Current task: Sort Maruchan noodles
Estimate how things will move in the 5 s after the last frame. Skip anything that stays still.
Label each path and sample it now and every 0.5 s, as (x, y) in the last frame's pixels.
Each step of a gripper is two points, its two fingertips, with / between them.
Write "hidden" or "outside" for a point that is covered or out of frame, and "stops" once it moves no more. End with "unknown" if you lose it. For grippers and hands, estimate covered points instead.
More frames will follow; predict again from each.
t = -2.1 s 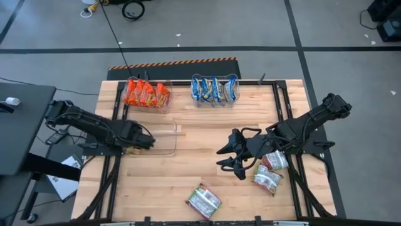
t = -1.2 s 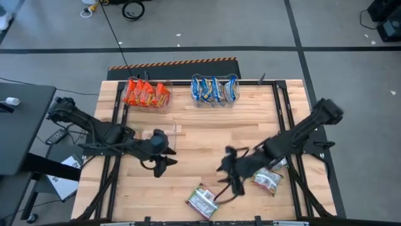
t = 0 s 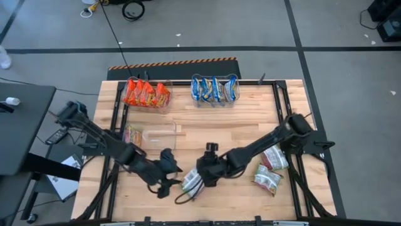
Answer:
green and pink noodle packet: (196, 182) (194, 181) (192, 175) (191, 169) (191, 168) (193, 169) (195, 171) (175, 154) (154, 137) hidden hidden
robot's left gripper: (182, 172)/(182, 182) (199, 183)/(200, 193) (193, 176)/(195, 185) (194, 172)/(197, 180) (197, 168)/(200, 177) (195, 170)/(196, 178) (202, 169)/(203, 170) (181, 150)/(181, 150) (151, 130)/(152, 131) (145, 131)/(146, 132) (136, 140)/(137, 141)
robot's right gripper: (201, 168)/(201, 159) (238, 145)/(242, 136) (250, 136)/(255, 128) (251, 147)/(255, 137) (250, 152)/(253, 143) (250, 152)/(254, 142) (250, 151)/(254, 142) (248, 155)/(252, 146) (245, 157)/(249, 148) (242, 154)/(246, 145) (236, 152)/(241, 144)

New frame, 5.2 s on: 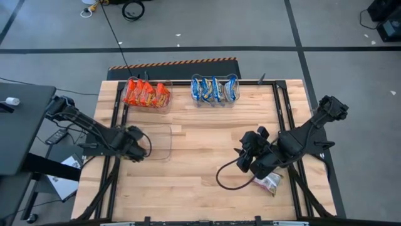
green and pink noodle packet: hidden hidden (134, 149) (138, 150) (145, 150) (148, 151) (148, 152) (147, 151) (149, 149) (155, 147) (161, 145)
robot's left gripper: (130, 143)/(131, 143) (132, 144)/(132, 145) (127, 148)/(129, 150) (126, 150)/(129, 156) (122, 151)/(126, 157) (156, 149)/(161, 152) (156, 152)/(162, 154) (148, 151)/(153, 154) (145, 151)/(149, 154) (155, 150)/(155, 150) (171, 137)/(171, 137)

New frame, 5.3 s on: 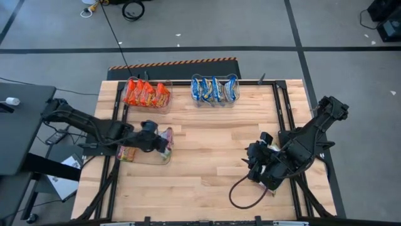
green and pink noodle packet: (165, 143) (165, 146) (165, 150) (165, 152) stops
robot's left gripper: (169, 142)/(169, 142) (157, 144)/(157, 144) (160, 146)/(160, 146) (166, 152)/(166, 153) (165, 150)/(165, 151) (159, 144)/(161, 150) (163, 130)/(164, 138) (164, 132)/(165, 139) (165, 134)/(165, 141) (173, 139)/(173, 147) (172, 138)/(172, 146)
robot's right gripper: (242, 159)/(245, 149) (239, 154)/(243, 144) (211, 146)/(215, 137) (189, 144)/(193, 136) (186, 143)/(190, 134) (195, 147)/(198, 138) (222, 160)/(224, 149) (258, 195)/(256, 184) (278, 215)/(275, 205) outside/(274, 218) (280, 207)/(273, 199)

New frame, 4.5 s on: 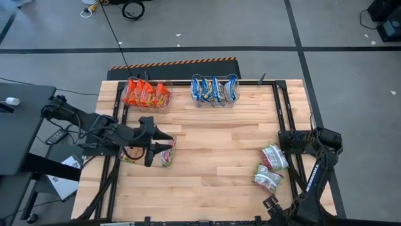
green and pink noodle packet: (268, 180) (268, 179) (268, 176) (248, 171) (209, 157) (198, 155) (200, 160) (190, 148) (179, 136) (170, 126) (171, 123)
robot's left gripper: (173, 139)/(173, 147) (172, 138)/(172, 146) (172, 136)/(173, 143) (171, 137)/(172, 144) (163, 137)/(163, 145) (160, 134)/(160, 141) (172, 134)/(172, 145) (180, 142)/(178, 157) (180, 140)/(179, 155) (180, 128)/(169, 142) (174, 122)/(164, 134)
robot's right gripper: outside/(274, 218) (280, 207)/(273, 199) (265, 185)/(263, 176) (245, 175)/(245, 175) (203, 161)/(203, 160) (194, 153)/(194, 153) (198, 160)/(198, 160) (200, 158)/(200, 157) (187, 142)/(187, 141) (174, 123)/(174, 122) (174, 124)/(174, 123)

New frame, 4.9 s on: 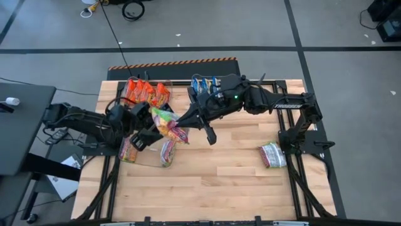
green and pink noodle packet: (169, 125) (177, 117) (135, 139) (135, 146) (132, 148) (132, 148) (133, 148) stops
green and pink noodle packet: (273, 155) (273, 155) (273, 155) (273, 155) (273, 155) (273, 155) (273, 155) (273, 155) (254, 157) (235, 159) (218, 159)
robot's left gripper: (175, 124)/(163, 137) (177, 118)/(174, 122) (135, 136)/(138, 137) (133, 146)/(137, 147) (126, 147)/(133, 148) (124, 147)/(133, 150) (121, 141)/(130, 146) (129, 149)/(138, 153) (146, 144)/(151, 151) (164, 141)/(164, 152) (160, 147)/(161, 158)
robot's right gripper: (174, 124)/(174, 123) (182, 111)/(182, 104) (209, 102)/(212, 91) (203, 119)/(204, 108) (220, 124)/(221, 113) (244, 148)/(250, 141) (263, 158)/(271, 155) (265, 160)/(272, 156) (267, 157)/(272, 154) (245, 157)/(246, 157) (219, 162)/(219, 162)

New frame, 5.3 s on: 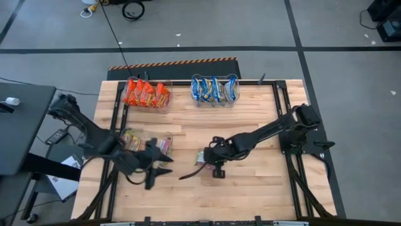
green and pink noodle packet: (209, 159) (209, 159) (210, 159) (209, 156) (192, 133) (171, 133) (150, 139) (151, 149) (153, 151) stops
robot's left gripper: (172, 160)/(172, 170) (189, 176)/(188, 186) (206, 158)/(204, 167) (206, 159)/(205, 165) (198, 145)/(198, 145) (146, 133)/(146, 133) (151, 142)/(151, 142) (138, 150)/(140, 151) (141, 139)/(149, 141) (146, 114)/(147, 115) (142, 119)/(142, 119)
robot's right gripper: (211, 161)/(211, 161) (223, 167)/(223, 160) (233, 158)/(234, 150) (231, 157)/(232, 150) (242, 156)/(241, 147) (237, 171)/(236, 163) (236, 174)/(235, 167) (235, 173)/(234, 165) (219, 146)/(220, 139) (213, 130)/(213, 130) (218, 118)/(218, 116)

